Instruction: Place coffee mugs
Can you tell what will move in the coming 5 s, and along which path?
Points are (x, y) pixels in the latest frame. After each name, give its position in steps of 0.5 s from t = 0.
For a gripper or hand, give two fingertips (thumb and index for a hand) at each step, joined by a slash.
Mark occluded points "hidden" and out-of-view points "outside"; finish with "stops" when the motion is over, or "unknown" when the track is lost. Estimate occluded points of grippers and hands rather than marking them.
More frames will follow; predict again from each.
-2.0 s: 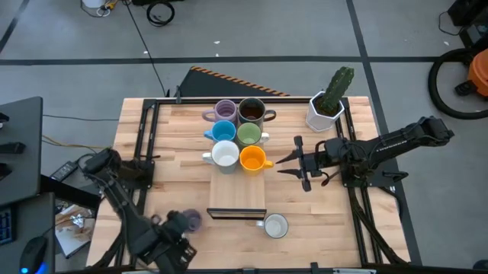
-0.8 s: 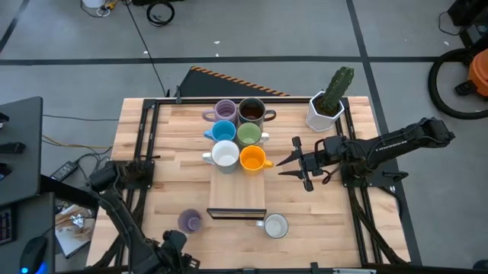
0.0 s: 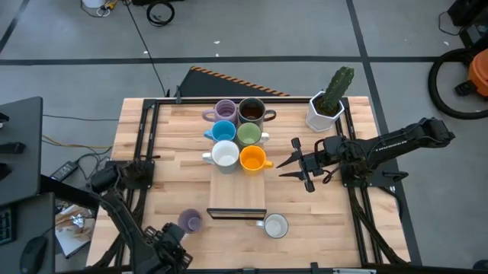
purple mug with white handle: (190, 221) (190, 221) (190, 221) (190, 221) (191, 220) (191, 217) (188, 213) (184, 210) (184, 210) (186, 209) (187, 201)
robot's left gripper: (166, 240)/(178, 248) (157, 221)/(166, 228) (163, 221)/(169, 226) (175, 236)/(184, 242) (179, 233)/(190, 239) (181, 232)/(186, 235) (180, 231)/(182, 233) (170, 222)/(172, 224) (170, 221)/(172, 223) (171, 217)/(172, 220) (172, 208)/(173, 211)

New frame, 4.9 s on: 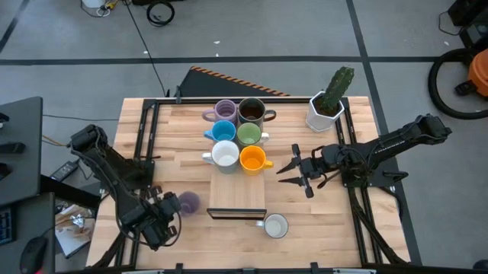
purple mug with white handle: (188, 204) (182, 190) (189, 187) (197, 183) (206, 184) (216, 185) (224, 186) stops
robot's left gripper: (173, 210)/(174, 213) (169, 196)/(169, 199) (170, 189)/(170, 192) (182, 185)/(182, 188) (202, 183)/(202, 186) (211, 186)/(211, 189) (211, 184)/(211, 192) (205, 180)/(206, 192) (198, 175)/(198, 185) (194, 176)/(193, 185) (195, 179)/(193, 188)
robot's right gripper: (278, 181)/(276, 173) (277, 178)/(276, 171) (278, 179)/(276, 171) (280, 179)/(278, 171) (286, 181)/(284, 174) (289, 185)/(287, 178) (289, 185)/(287, 177) (289, 186)/(287, 178) (289, 189)/(288, 181) (287, 202)/(288, 194) (283, 219)/(283, 211)

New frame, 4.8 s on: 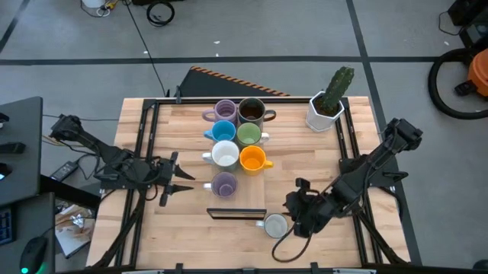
white mug with dark rim: (275, 226) (275, 226) (275, 225) (278, 221) (284, 213) (289, 205) (291, 198) stops
robot's right gripper: (284, 213)/(284, 205) (279, 231)/(280, 223) (279, 239)/(279, 231) (280, 244)/(280, 235) (290, 233)/(290, 225) (297, 218)/(298, 212) (297, 208)/(297, 202) (302, 204)/(302, 197) (293, 211)/(294, 203) (281, 204)/(285, 196) (283, 205)/(287, 197)

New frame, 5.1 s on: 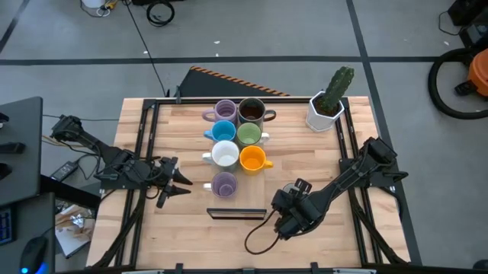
robot's right gripper: (284, 205)/(288, 197) (291, 207)/(291, 203) (298, 205)/(297, 204) (297, 205)/(296, 202) (300, 205)/(298, 201) (302, 207)/(300, 194) (285, 222)/(282, 207) (284, 218)/(281, 205) (294, 220)/(290, 209) (311, 225)/(309, 214) (310, 223)/(316, 214)

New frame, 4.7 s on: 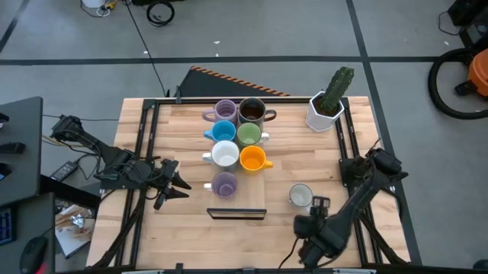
white mug with dark rim: (300, 196) (300, 196) (300, 196) (300, 195) (299, 192) (298, 190) (292, 188) (276, 188) (259, 189) (252, 188) (252, 186)
robot's right gripper: (313, 227)/(314, 215) (311, 218)/(319, 211) (312, 216)/(319, 209) (303, 210)/(312, 203) (307, 207)/(310, 203) (307, 204)/(309, 200) (305, 194)/(306, 190) (287, 194)/(288, 190) (270, 190)/(271, 185) (266, 191)/(266, 186) (268, 192)/(268, 180)

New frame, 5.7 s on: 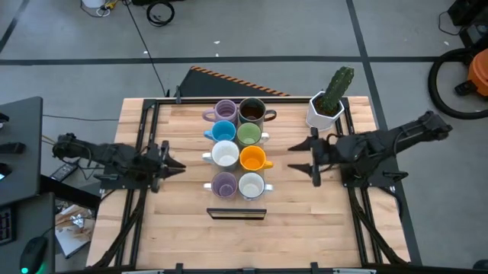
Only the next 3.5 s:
human hand: outside outside outside outside outside outside (5, 272)/(18, 248) (14, 262)/(27, 241)
robot's left gripper: (186, 167)/(186, 171) (185, 163)/(185, 163) (186, 160)/(186, 160) (186, 164)/(186, 165) stops
robot's right gripper: (287, 166)/(287, 151) (299, 149)/(300, 137) (300, 142)/(301, 133) (302, 135)/(303, 128) stops

